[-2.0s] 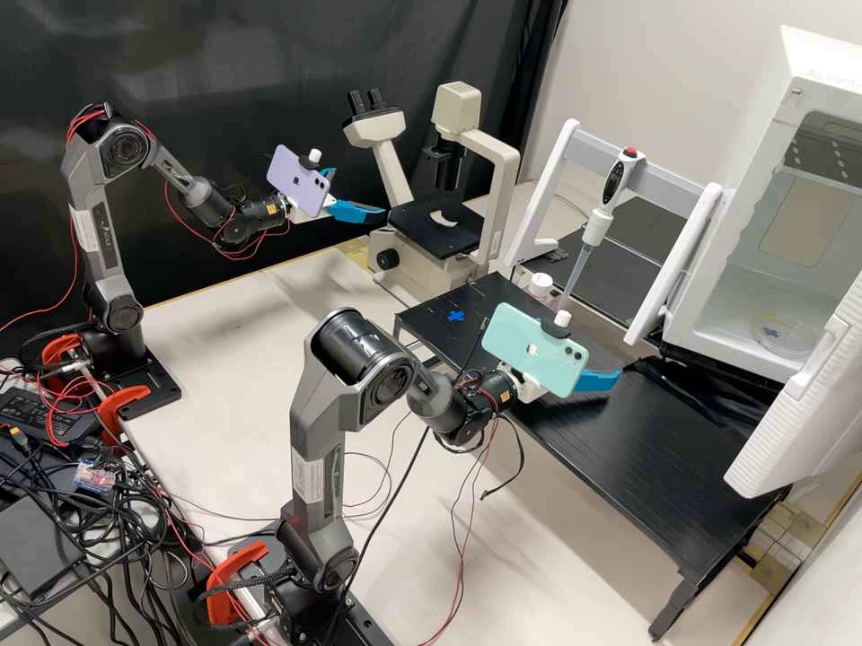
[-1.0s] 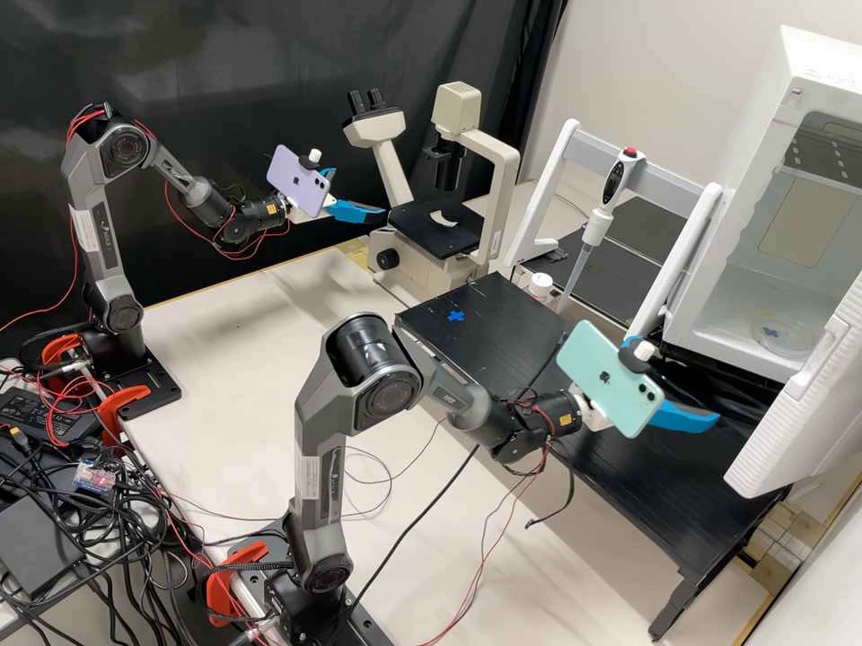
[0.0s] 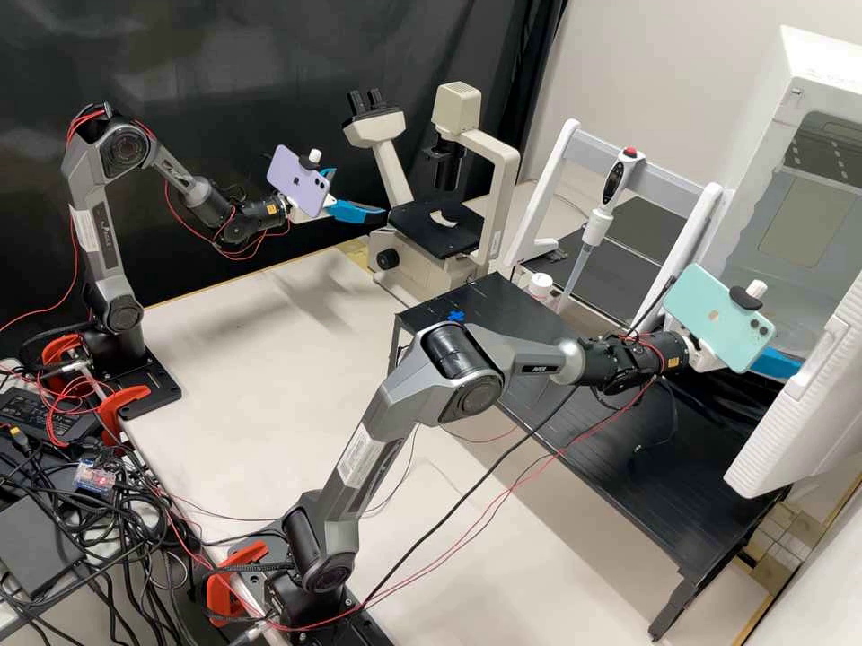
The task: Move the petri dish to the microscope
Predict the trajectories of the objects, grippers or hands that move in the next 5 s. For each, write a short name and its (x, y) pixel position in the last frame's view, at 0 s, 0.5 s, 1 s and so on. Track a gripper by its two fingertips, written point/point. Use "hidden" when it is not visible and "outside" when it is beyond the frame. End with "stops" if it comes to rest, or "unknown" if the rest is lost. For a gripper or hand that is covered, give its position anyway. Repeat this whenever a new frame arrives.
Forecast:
clear petri dish: (783, 334) (783, 334) (783, 334) (783, 334) (783, 334) (783, 334) (783, 334) (783, 335) (783, 336) (764, 352) (740, 371)
robot's right gripper: (818, 367)/(750, 300) (807, 375)/(740, 318) (817, 372)/(747, 319) (820, 374)/(753, 315) (822, 374)/(753, 317) (827, 382)/(759, 326) (811, 368)/(767, 332) (807, 364)/(762, 328) (803, 363)/(758, 327) (804, 371)/(759, 334) (798, 390)/(752, 350)

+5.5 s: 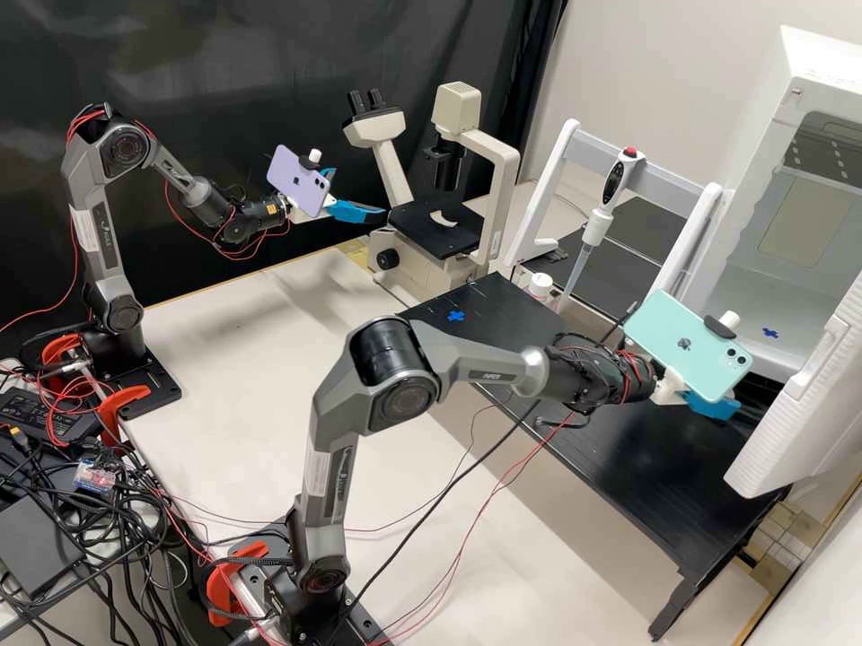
clear petri dish: (717, 390) (620, 344) (531, 299) (461, 253) (442, 225) (438, 199) (439, 203) (447, 212) stops
robot's right gripper: (733, 399)/(686, 357) (641, 343)/(589, 309) (546, 298)/(493, 274) (476, 253)/(420, 239) (458, 232)/(404, 224) (459, 202)/(407, 195) (459, 206)/(409, 199) (476, 221)/(430, 213) (484, 221)/(440, 214) (473, 211)/(429, 204) (458, 208)/(414, 202)

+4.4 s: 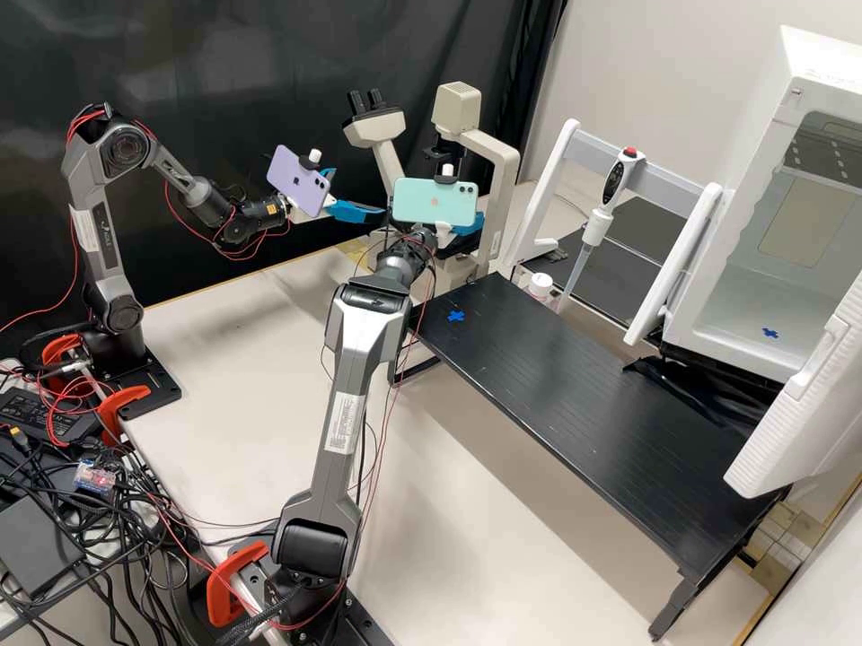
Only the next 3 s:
robot's right gripper: (479, 213)/(435, 206) (457, 208)/(413, 202) (477, 215)/(434, 206) (481, 214)/(437, 207) (466, 216)/(422, 208) (479, 218)/(410, 208) (478, 218)/(409, 209)

